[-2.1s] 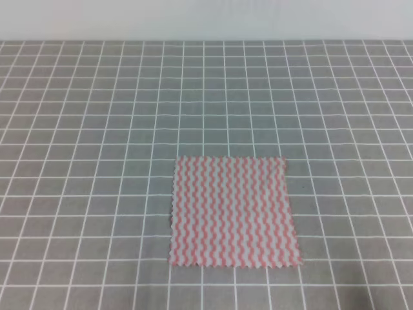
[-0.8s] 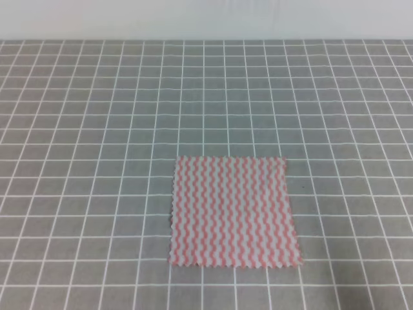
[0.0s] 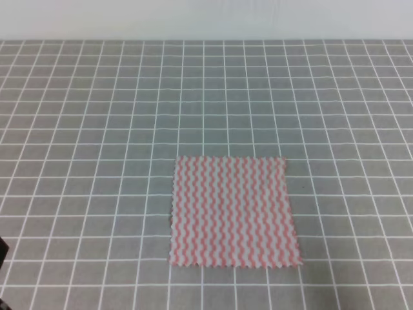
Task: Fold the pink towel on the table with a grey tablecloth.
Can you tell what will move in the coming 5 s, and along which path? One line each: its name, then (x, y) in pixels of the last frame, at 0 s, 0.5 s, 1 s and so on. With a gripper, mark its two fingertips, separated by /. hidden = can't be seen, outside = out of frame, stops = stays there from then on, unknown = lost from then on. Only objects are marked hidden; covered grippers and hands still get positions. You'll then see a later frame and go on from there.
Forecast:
left gripper: (8, 247)/(5, 251) (32, 240)/(31, 251) (101, 220)/(100, 230) (136, 204)/(136, 215) (143, 202)/(142, 212) (143, 204)/(143, 214) (144, 205)/(144, 215) (145, 206)/(144, 216) (147, 208)/(146, 219) (148, 211)/(148, 222) (149, 213)/(148, 223)
right gripper: outside outside (354, 224)/(353, 237) (317, 241)/(315, 257) (294, 237)/(292, 261) (287, 236)/(286, 263) (285, 237)/(286, 265) (284, 237)/(285, 264) (282, 237)/(285, 264) (279, 236)/(286, 263) (278, 239)/(287, 267)

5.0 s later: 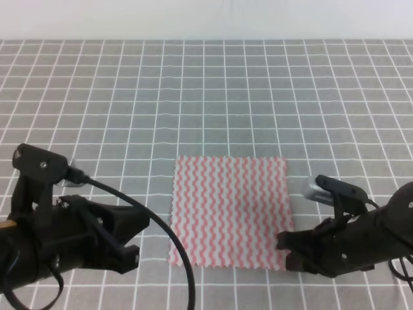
pink and white zigzag towel: (233, 214) (226, 205) (223, 196) (223, 195) (223, 195) (223, 195) (223, 195) (223, 194) (227, 191) (232, 186) (232, 185)
left gripper: (149, 213)/(148, 223) (151, 212)/(149, 222) (156, 215)/(174, 240) (162, 222)/(179, 247) (168, 228)/(183, 254) (173, 235)/(186, 260) (174, 239)/(186, 260) (177, 240)/(181, 245) (181, 212)/(184, 217) (183, 179)/(186, 186) (186, 176)/(188, 183)
right gripper: (278, 239)/(287, 267) (274, 201)/(279, 223) (256, 162)/(262, 183) (256, 161)/(262, 182) (256, 160)/(262, 181) (255, 160)/(261, 181) (255, 160)/(261, 181) (255, 160)/(261, 181) (261, 158)/(268, 180) (268, 155)/(275, 177) (272, 150)/(280, 172)

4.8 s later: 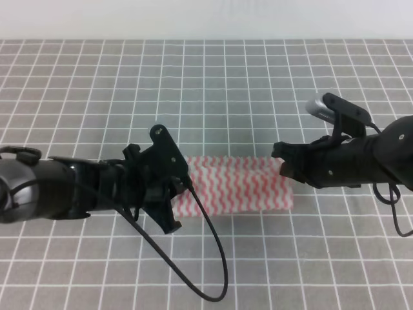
left gripper: (186, 178)/(188, 185) (186, 173)/(188, 180) (186, 168)/(189, 174) (186, 165)/(189, 170) (185, 167)/(188, 173) (185, 167)/(188, 173) (186, 163)/(189, 169) (185, 161)/(188, 167) (182, 157)/(191, 170) (182, 149)/(195, 167) (184, 142)/(197, 160)
right gripper: (273, 150)/(281, 172) (271, 149)/(279, 172) (269, 148)/(277, 171) (267, 147)/(275, 170) (265, 148)/(274, 171) (265, 147)/(274, 171) (266, 145)/(274, 169) (266, 144)/(274, 168) (266, 144)/(271, 166) (262, 144)/(266, 167) (255, 146)/(261, 172)

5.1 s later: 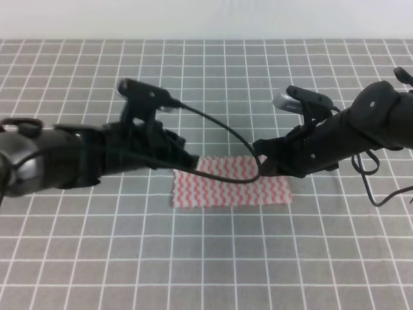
left gripper: (185, 141)/(197, 160) (196, 157)/(206, 173) (197, 155)/(209, 169) (207, 178)/(214, 189) (207, 196)/(212, 204) (195, 155)/(197, 163) (190, 167)/(192, 178) (187, 165)/(187, 176) (191, 162)/(189, 172) (193, 167)/(190, 178) (193, 167)/(190, 178)
right gripper: (254, 147)/(260, 172) (253, 150)/(261, 177) (254, 152)/(263, 179) (257, 154)/(265, 184) (257, 156)/(265, 186) (258, 155)/(265, 185) (268, 149)/(275, 178) (272, 144)/(277, 173) (273, 144)/(278, 172) (273, 149)/(278, 177) (279, 150)/(281, 180)

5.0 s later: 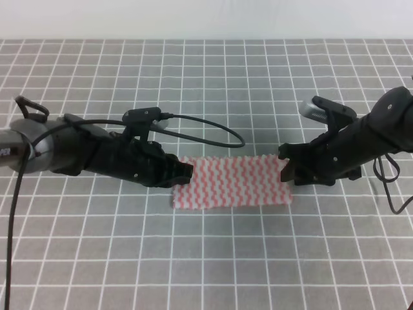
pink and white zigzag towel: (232, 181) (232, 181) (232, 181) (232, 181) (232, 181) (232, 181) (232, 181) (229, 181) (217, 182) (211, 182) (207, 181)
right gripper: (279, 150)/(281, 180) (277, 145)/(277, 173) (274, 148)/(274, 177) (274, 149)/(274, 179) (273, 150)/(274, 180) (274, 150)/(276, 181) (273, 150)/(277, 181) (267, 139)/(268, 170) (238, 134)/(240, 163) (217, 139)/(220, 168) (201, 139)/(203, 169)

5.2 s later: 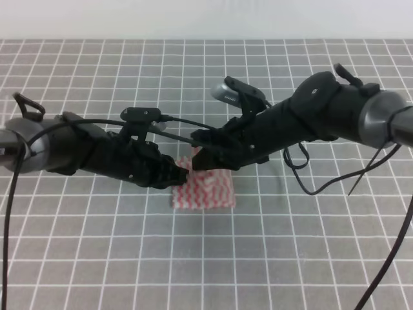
left gripper: (188, 171)/(186, 181) (187, 171)/(184, 180) (180, 168)/(177, 178) (179, 167)/(177, 176) (178, 163)/(177, 171) (191, 172)/(189, 181) (188, 183)/(184, 196) (190, 156)/(186, 165) (190, 160)/(186, 168) (186, 168)/(181, 178) (183, 172)/(177, 183)
right gripper: (192, 136)/(193, 168) (185, 153)/(189, 181) (185, 147)/(187, 175) (182, 144)/(181, 173) (189, 144)/(184, 173) (208, 155)/(209, 188) (211, 163)/(215, 197) (208, 137)/(210, 166) (214, 138)/(217, 167) (217, 135)/(218, 167) (217, 131)/(217, 165)

